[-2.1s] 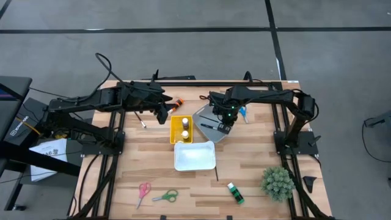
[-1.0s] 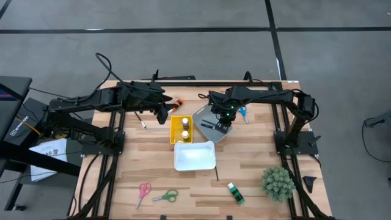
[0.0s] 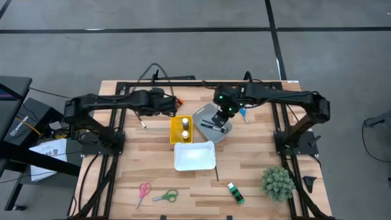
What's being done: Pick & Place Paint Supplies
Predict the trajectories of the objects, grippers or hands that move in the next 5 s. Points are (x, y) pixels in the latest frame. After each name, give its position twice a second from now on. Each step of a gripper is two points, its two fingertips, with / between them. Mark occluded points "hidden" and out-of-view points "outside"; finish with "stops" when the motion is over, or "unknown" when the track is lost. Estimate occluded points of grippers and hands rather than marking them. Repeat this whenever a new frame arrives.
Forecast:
thin dark paintbrush: hidden hidden hidden hidden hidden hidden hidden hidden (173, 100) (189, 98) (192, 97)
robot's left gripper: (157, 104)/(164, 106) (152, 112)/(159, 113) (153, 112)/(158, 111) (154, 112)/(158, 112) (155, 113)/(159, 113) (155, 113)/(158, 113) (156, 112)/(156, 112) (159, 107)/(159, 107) (168, 107)/(168, 107) (184, 113)/(184, 113) (188, 110)/(188, 110)
robot's right gripper: (217, 120)/(218, 119) (218, 119)/(219, 118) (217, 121)/(218, 120) (217, 121)/(218, 120) (217, 121)/(218, 120) (217, 122)/(218, 121) (217, 122)/(218, 121) (215, 122)/(217, 120) (216, 121)/(217, 120) (208, 116)/(209, 115) (193, 103)/(195, 102)

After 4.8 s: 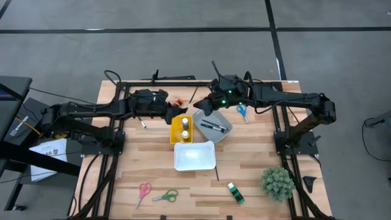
thin dark paintbrush: (192, 98) (193, 95) (194, 91) (197, 94) (203, 101) (208, 109) (212, 114) (213, 117) (209, 118) (208, 122) (209, 126)
robot's left gripper: (186, 111)/(186, 111) (188, 108)/(188, 108) (188, 108)/(188, 108) (188, 109)/(188, 109) (183, 107)/(183, 109) (171, 101)/(173, 104) (171, 97)/(172, 100) (171, 97)/(173, 100) (169, 97)/(171, 100) (158, 96)/(160, 99) (159, 97)/(161, 100)
robot's right gripper: (194, 104)/(195, 103) (189, 99)/(192, 97) (190, 97)/(191, 97) (191, 97)/(191, 97) (194, 101)/(194, 101) (208, 113)/(208, 113) (213, 117)/(213, 117) (216, 121)/(216, 121) (209, 117)/(209, 117) (213, 122)/(213, 122) (215, 124)/(215, 124)

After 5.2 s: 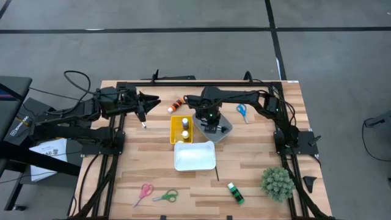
robot's left gripper: (159, 97)/(161, 100) (159, 97)/(161, 100) (159, 97)/(161, 100) (159, 97)/(161, 100) (159, 97)/(161, 100) (159, 97)/(161, 100) (158, 103)/(160, 105) (142, 112)/(146, 112) (143, 119)/(148, 118) (142, 124)/(147, 123) (142, 127)/(146, 125)
robot's right gripper: (215, 125)/(216, 125) (215, 126)/(215, 126) (215, 127)/(215, 126) (214, 127)/(215, 125) (209, 117)/(210, 115) (205, 108)/(206, 106) stops

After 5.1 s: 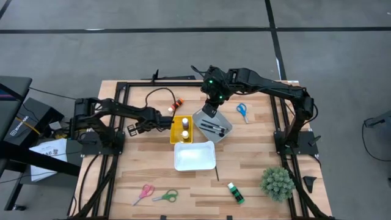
paintbrush with white bristles: hidden hidden hidden hidden hidden (167, 109) (183, 112) (187, 116) (189, 120) (188, 123) (189, 123)
robot's left gripper: (142, 127)/(146, 125) (143, 128)/(146, 127) (144, 127)/(145, 126) (145, 126)/(145, 126) (151, 122)/(151, 122) (166, 116)/(166, 116) (176, 125)/(176, 125) (179, 127)/(179, 127) (178, 131)/(178, 131) (176, 135)/(176, 135) (176, 134)/(176, 134)
robot's right gripper: (205, 108)/(206, 106) (205, 108)/(207, 106) (205, 108)/(206, 106) (205, 108)/(206, 106) (206, 105)/(207, 103) (209, 99)/(210, 98) (201, 110)/(201, 107) (193, 110)/(192, 107) (194, 121)/(192, 112) stops

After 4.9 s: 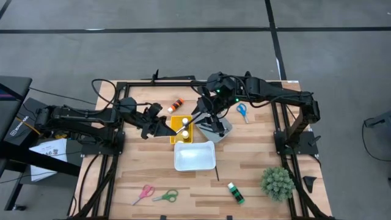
paintbrush with white bristles: (189, 123) (189, 124) (190, 126) (197, 126) (209, 124) (209, 121) (211, 125) stops
robot's right gripper: (195, 123)/(192, 115) (195, 122)/(193, 117) (195, 124)/(194, 123) (202, 123)/(202, 122) (214, 126)/(214, 125) (213, 123)/(214, 122) (214, 128)/(214, 128) (215, 125)/(215, 125) stops

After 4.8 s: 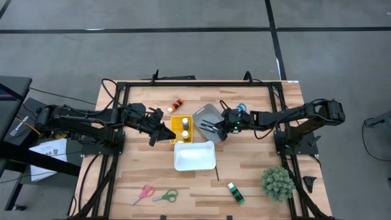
thin dark paintbrush: (216, 168) (216, 168) (216, 168) (216, 168) (216, 168) (216, 168) (216, 168) (216, 168) (218, 168) (224, 166) (225, 165)
robot's left gripper: (176, 136)/(176, 138) (176, 136)/(176, 138) (176, 132)/(176, 134) (177, 129)/(177, 131) stops
robot's right gripper: (214, 126)/(215, 125) (213, 129)/(213, 128) (222, 164)/(223, 164) (213, 184)/(215, 184) (212, 182)/(214, 182) (214, 181)/(216, 181) (215, 181)/(216, 181) (215, 180)/(216, 180) (216, 181)/(217, 180) (220, 179)/(222, 178) (227, 163)/(228, 163)

